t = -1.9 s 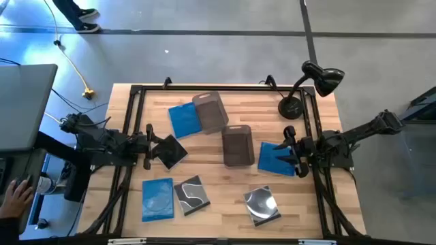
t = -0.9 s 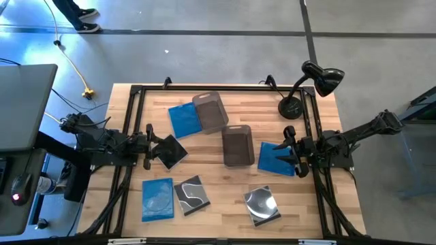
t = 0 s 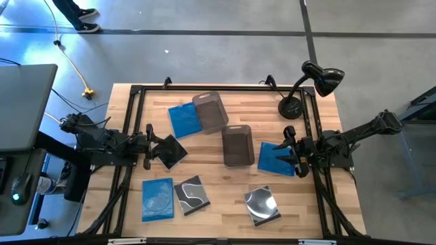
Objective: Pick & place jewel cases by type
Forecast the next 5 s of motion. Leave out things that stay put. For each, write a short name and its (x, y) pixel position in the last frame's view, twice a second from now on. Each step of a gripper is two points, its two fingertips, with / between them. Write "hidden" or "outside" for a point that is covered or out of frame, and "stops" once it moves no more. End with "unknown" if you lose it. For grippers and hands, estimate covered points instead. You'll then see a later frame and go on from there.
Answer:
robot's left gripper: (171, 143)/(171, 151) (171, 143)/(171, 151) (171, 143)/(171, 150) (171, 140)/(171, 147) (166, 132)/(168, 137) (164, 139)/(165, 139) (165, 139)/(166, 140) (163, 132)/(166, 136) (161, 137)/(165, 140) (155, 135)/(159, 138) (157, 138)/(161, 139)
robot's right gripper: (275, 157)/(273, 149) (275, 157)/(273, 149) (275, 157)/(273, 149) (273, 152)/(272, 144) (283, 150)/(281, 142) (278, 131)/(279, 124) (277, 134)/(279, 126) (248, 146)/(249, 137) (204, 157)/(205, 148) (188, 169)/(190, 162) (187, 168)/(190, 161)

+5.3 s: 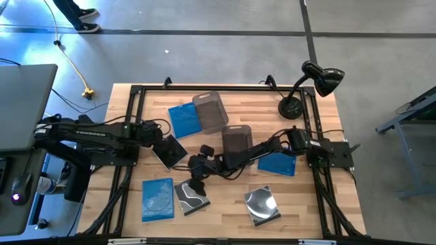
black jewel case: (169, 152) (170, 152) (170, 152) (176, 157) (177, 158) (178, 160) stops
robot's left gripper: (157, 139)/(162, 141) (159, 138)/(164, 140) (160, 142)/(165, 144) (170, 146)/(174, 148) (160, 144)/(164, 146) (164, 147)/(168, 148) (166, 153)/(169, 154) (162, 155)/(165, 156) (154, 149)/(157, 150) (163, 149)/(167, 151) (164, 153)/(167, 154)

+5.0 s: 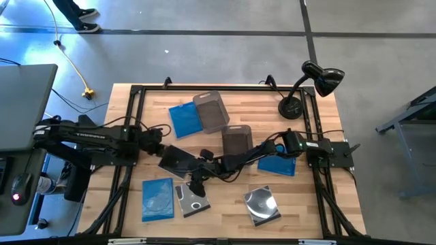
black jewel case: (177, 162) (178, 162) (178, 163) (180, 160) (181, 157) (180, 156) (180, 156) (181, 156) (192, 146) (206, 138) (223, 133)
robot's left gripper: (164, 153)/(167, 154) (167, 156)/(170, 157) (167, 157)/(170, 158) (168, 157)/(171, 158) (174, 150)/(176, 151) (180, 159)/(183, 160) (180, 158)/(182, 159) (181, 159)/(181, 159) (189, 156)/(190, 156) (204, 139)/(204, 139) (226, 137)/(227, 137)
robot's right gripper: (191, 173)/(194, 166) (192, 173)/(194, 166) (194, 174)/(196, 167) (194, 173)/(196, 166) (192, 169)/(195, 162) (192, 167)/(194, 160) (192, 168)/(194, 161) (194, 170)/(196, 163) (215, 150)/(216, 142) (249, 120)/(253, 110) (254, 117)/(258, 108)

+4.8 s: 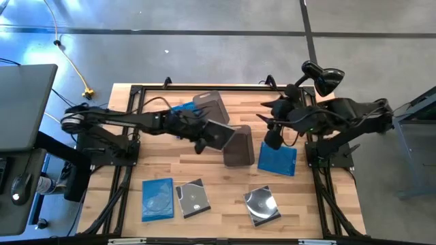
black jewel case: (217, 135) (231, 131) stops
robot's left gripper: (216, 139)/(216, 140) (229, 133)/(229, 133) (230, 133)/(230, 134) (229, 133)/(229, 134) (227, 133)/(227, 134) (226, 128)/(226, 135) (220, 117)/(221, 124) (215, 109)/(216, 117) (203, 114)/(204, 121) (184, 153)/(184, 160) (192, 174)/(192, 181)
robot's right gripper: (256, 115)/(261, 105) (254, 122)/(257, 112) (253, 127)/(256, 118) (253, 128)/(256, 119) (253, 128)/(256, 119) (253, 128)/(256, 119) (253, 131)/(255, 122) (254, 137)/(256, 128) (247, 145)/(249, 137) (236, 158)/(236, 150) (229, 194)/(227, 185)

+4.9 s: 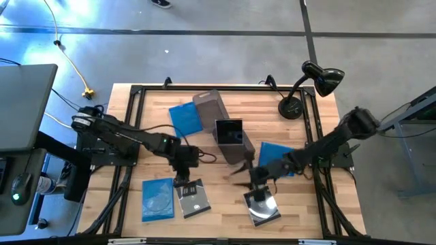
clear jewel case with dark spine: (193, 199) (193, 199) (193, 199) (193, 199) (193, 199) (190, 195) (189, 188) (189, 181) (189, 178) stops
robot's left gripper: (190, 175)/(189, 181) (190, 174)/(190, 181) (176, 167)/(178, 174) (176, 166)/(177, 173) (181, 166)/(184, 172) (182, 163)/(185, 170) (181, 166)/(184, 173) (180, 167)/(184, 173) (170, 161)/(173, 167) (178, 163)/(181, 168) (178, 167)/(181, 172)
robot's right gripper: (232, 186)/(230, 177) (210, 220)/(206, 212) (202, 211)/(198, 203) (202, 210)/(197, 203) (207, 214)/(203, 207) (206, 212)/(202, 205) (205, 188)/(201, 181) (216, 175)/(215, 167) (212, 189)/(214, 181) stops

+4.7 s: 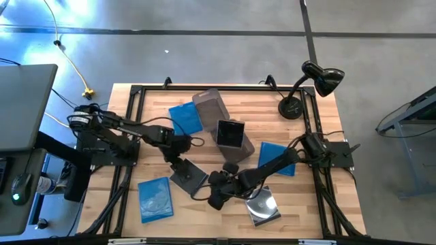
black jewel case: (230, 134) (230, 140) (229, 145) stops
clear jewel case with dark spine: (189, 177) (189, 177) (189, 177) (191, 180) (196, 182) (200, 184) (199, 185) (200, 186) (203, 188) (205, 190) (206, 190)
robot's left gripper: (176, 166)/(179, 171) (178, 167)/(181, 172) (179, 168)/(182, 172) (184, 169)/(187, 173) (188, 172)/(191, 176) (188, 178)/(191, 182) (182, 177)/(187, 180) (187, 181)/(192, 185) (191, 182)/(194, 186) (194, 184)/(197, 189) (194, 183)/(198, 188)
robot's right gripper: (210, 188)/(214, 181) (207, 190)/(210, 182) (209, 202)/(211, 194) (207, 190)/(210, 184) (214, 189)/(218, 183) (217, 191)/(220, 185) (217, 192)/(220, 185) (217, 192)/(220, 185) (219, 193)/(222, 186) stops

